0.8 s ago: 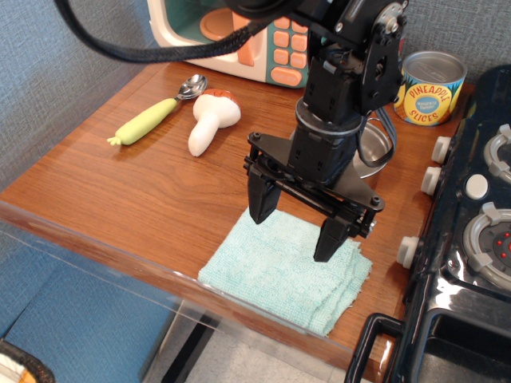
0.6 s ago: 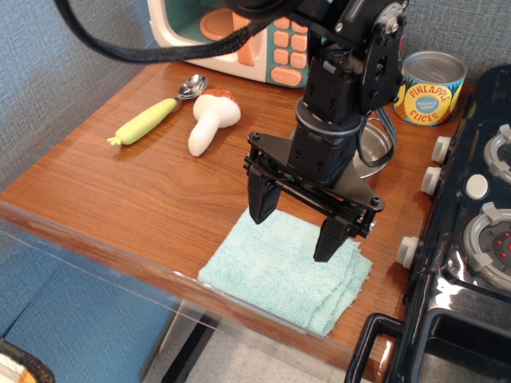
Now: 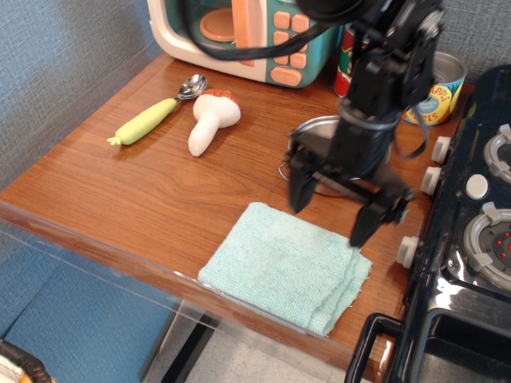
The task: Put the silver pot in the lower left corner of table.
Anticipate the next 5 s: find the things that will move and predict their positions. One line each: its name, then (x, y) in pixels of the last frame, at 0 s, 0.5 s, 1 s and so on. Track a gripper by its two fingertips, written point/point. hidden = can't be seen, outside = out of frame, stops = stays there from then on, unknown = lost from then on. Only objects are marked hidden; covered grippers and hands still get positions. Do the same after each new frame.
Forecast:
silver pot: (339, 156) (339, 156) (339, 156) (335, 155) (332, 156) (311, 123) (189, 144) (92, 174) (93, 181) (102, 186) (104, 188)
black robot gripper: (296, 211)/(355, 246) (337, 171)/(393, 197) (351, 176)/(386, 192) (355, 182)/(374, 192) (361, 180)/(372, 188) (352, 145)/(363, 152) (237, 168)/(249, 174) (138, 195)/(153, 200) (134, 199)/(150, 203) (134, 197)/(163, 203) (135, 175)/(186, 188)

